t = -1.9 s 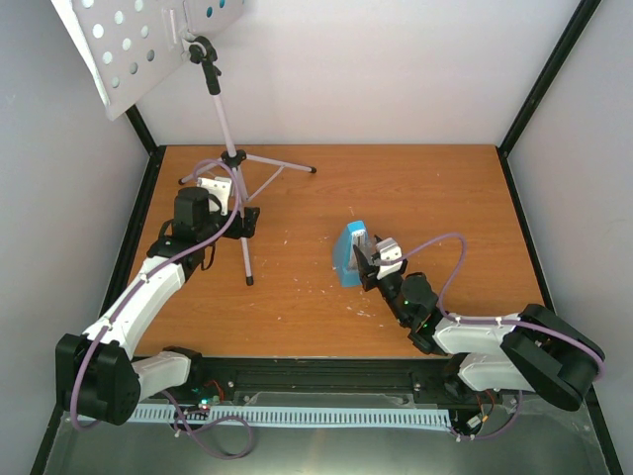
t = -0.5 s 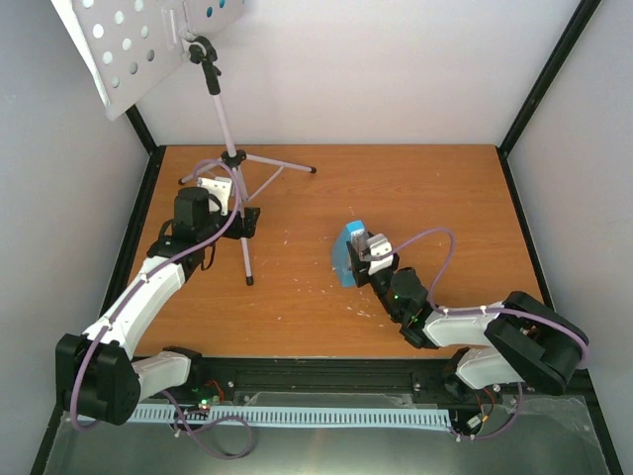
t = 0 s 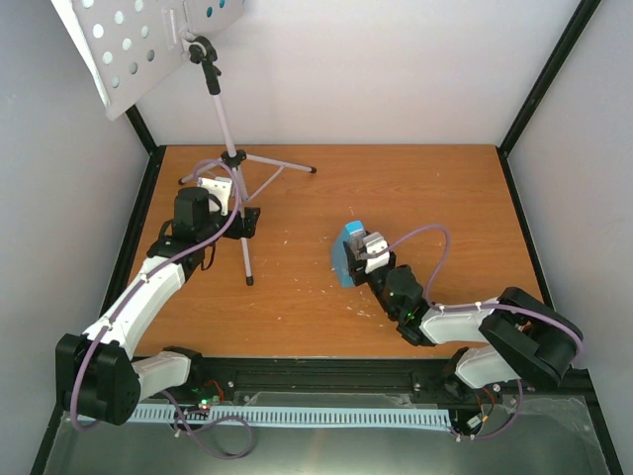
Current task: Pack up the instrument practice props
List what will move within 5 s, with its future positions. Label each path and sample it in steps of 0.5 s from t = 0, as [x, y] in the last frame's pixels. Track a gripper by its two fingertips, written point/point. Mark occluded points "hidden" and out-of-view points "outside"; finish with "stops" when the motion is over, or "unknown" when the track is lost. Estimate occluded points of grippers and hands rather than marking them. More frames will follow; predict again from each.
blue metronome: [352, 254] [352, 254] [352, 254] [352, 254] [352, 254] [349, 254] [329, 254] [326, 257] [340, 265] [349, 269] [349, 269]
robot's left gripper: [225, 205]/[259, 211] [225, 204]/[259, 210] [268, 201]/[294, 217] [347, 213]/[362, 241] [351, 227]/[360, 245] [349, 225]/[358, 239] [310, 225]/[327, 232] [315, 237]/[342, 245] [338, 260]/[363, 271] [319, 234]/[344, 254] [335, 217]/[351, 243]
robot's right gripper: [343, 243]/[364, 233] [346, 247]/[384, 230] [414, 220]/[452, 221] [411, 228]/[445, 230] stops

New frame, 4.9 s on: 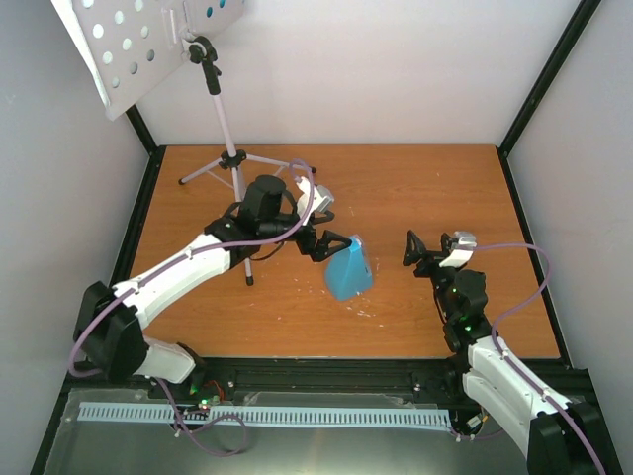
blue metronome: [349, 269] [349, 269] [350, 269] [351, 266] [341, 253] [341, 253] [339, 251] [339, 251] [343, 256] [350, 277] [349, 280]
robot's left gripper: [333, 217]/[350, 243] [342, 227]/[357, 253] [344, 249]/[358, 270] [342, 246]/[355, 261] [323, 235]/[338, 240] [322, 235]/[338, 240] [321, 234]/[337, 238] [321, 230]/[337, 235] [325, 236]/[339, 244] [341, 253]/[352, 271] [332, 230]/[349, 259]
robot's right gripper: [410, 231]/[443, 234] [406, 234]/[438, 237] [406, 234]/[438, 236] [396, 232]/[427, 231] [341, 272]/[369, 261] [335, 286]/[365, 271] [336, 282]/[359, 271] [342, 280]/[352, 274] [337, 270]/[369, 254] [377, 248]/[408, 240] [364, 259]/[385, 244]

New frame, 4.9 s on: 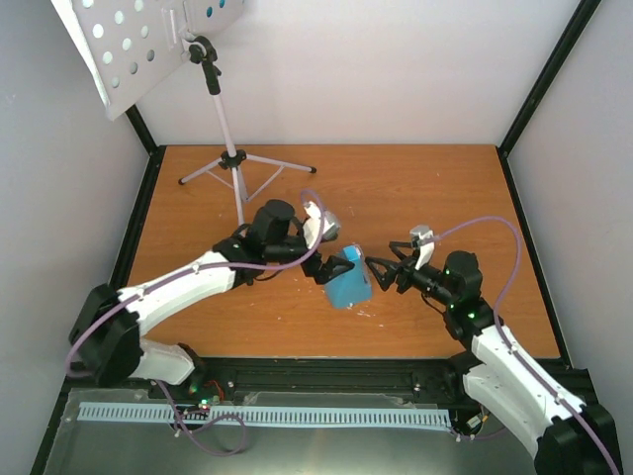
blue metronome: [349, 280] [349, 282] [348, 283] [348, 285] [356, 275] [345, 288] [345, 293] [371, 291] [379, 297] stops
robot's left gripper: [336, 236]/[352, 265] [272, 195]/[292, 213] [270, 203]/[290, 221] [262, 200]/[286, 216] [259, 200]/[284, 215] [259, 200]/[283, 215] [257, 200]/[283, 214] [253, 199]/[281, 212] [248, 200]/[277, 210] [228, 230]/[252, 224] [215, 191]/[236, 184]
robot's right gripper: [367, 258]/[390, 244] [340, 245]/[349, 225] [336, 275]/[340, 256] [337, 265]/[349, 249] [340, 260]/[365, 243] [334, 284]/[352, 264] [335, 280]/[351, 265] [370, 269]/[394, 266] [371, 281]/[396, 281] [361, 265]/[402, 259] [383, 203]/[418, 205]

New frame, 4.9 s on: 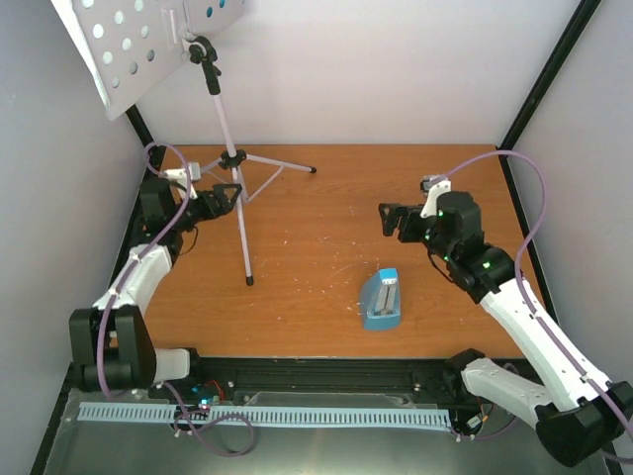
white tripod music stand: [193, 119] [193, 119] [193, 119] [189, 127] [221, 137] [262, 140] [271, 141] [271, 141] [271, 141] [290, 136] [310, 131]
blue sheet music page: [200, 15] [200, 15] [199, 14] [193, 19] hidden hidden [239, 49] [239, 49] [239, 49] [254, 40] [269, 38]
white sheet music page: [114, 42] [114, 42] [115, 42] [107, 48] [157, 64] [229, 75] [249, 75] [249, 75] [249, 75] [276, 73] [310, 68]
robot's left gripper: [218, 193]/[240, 187] [230, 197]/[242, 192] [241, 189]/[247, 187] [238, 197]/[241, 196] [268, 219]/[272, 218] [307, 215]/[318, 211] [250, 201]/[277, 199] [209, 202]/[235, 197] [210, 199]/[238, 200] [234, 207]/[255, 212] [266, 202]/[284, 209]
robot's right gripper: [381, 206]/[417, 207] [381, 224]/[410, 228] [385, 227]/[413, 230] [386, 227]/[414, 229] [390, 230]/[418, 232] [394, 230]/[423, 233] [370, 236]/[399, 227] [325, 236]/[355, 219] [308, 238]/[337, 222] [325, 233]/[351, 220] [347, 231]/[377, 223]

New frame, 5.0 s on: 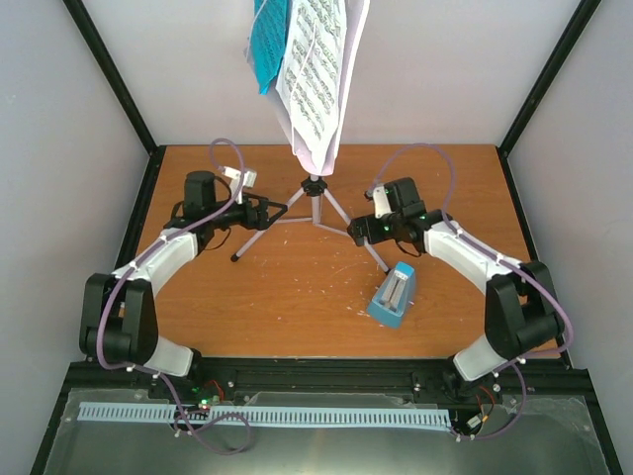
white tripod music stand: [312, 131] [312, 131] [312, 131] [311, 131] [294, 136] [286, 141] [316, 144] stops
blue sheet music page: [270, 38] [270, 38] [270, 38] [260, 39] [226, 46] [207, 62] [253, 75] stops
white sheet music page: [313, 67] [313, 67] [313, 67] [320, 67] [320, 65] [347, 54] [394, 54] stops
robot's left gripper: [268, 201]/[286, 208] [287, 194]/[304, 207] [297, 196]/[307, 205] [301, 196]/[306, 200] [280, 207]/[285, 209] [308, 222]/[313, 222] [324, 229]/[350, 223] [294, 213]/[319, 221] [233, 198]/[248, 209] [180, 151]/[207, 165] [188, 135]/[201, 151]
robot's right gripper: [348, 231]/[377, 222] [356, 233]/[385, 222] [379, 235]/[411, 222] [389, 237]/[422, 226] [388, 237]/[421, 225] [388, 234]/[423, 225] [390, 236]/[424, 227] [381, 213]/[409, 200] [353, 173]/[369, 154] [329, 128]/[343, 114] [315, 123]/[325, 115]

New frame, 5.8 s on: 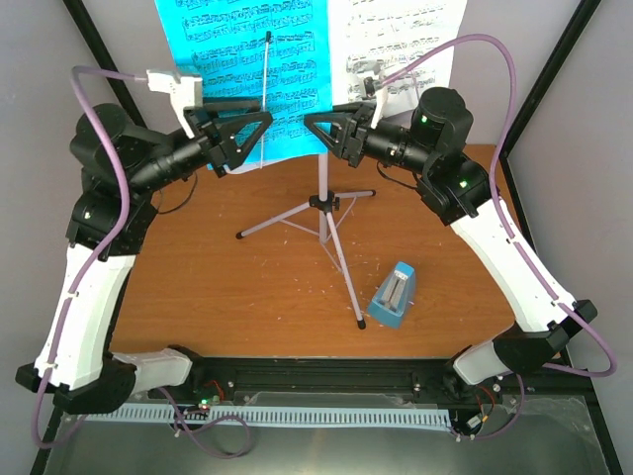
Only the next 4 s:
blue sheet music page: [253, 75] [266, 74] [273, 73] [277, 72] [306, 69] [450, 79] [388, 163] [319, 251] [290, 280]
robot's left gripper: [259, 105]/[270, 116] [273, 99]/[288, 108] [270, 99]/[282, 104] [286, 105]/[287, 105] [283, 106]/[284, 107] [271, 101]/[285, 109] [267, 141]/[295, 180] [257, 165]/[285, 206] [267, 175]/[291, 218]
robot's right gripper: [306, 121]/[312, 116] [307, 121]/[312, 117] [311, 120]/[313, 118] [312, 119]/[313, 119] [339, 120]/[339, 119] [427, 157]/[428, 157] [368, 256]/[369, 255] [328, 291]/[328, 291] [299, 301]/[300, 301]

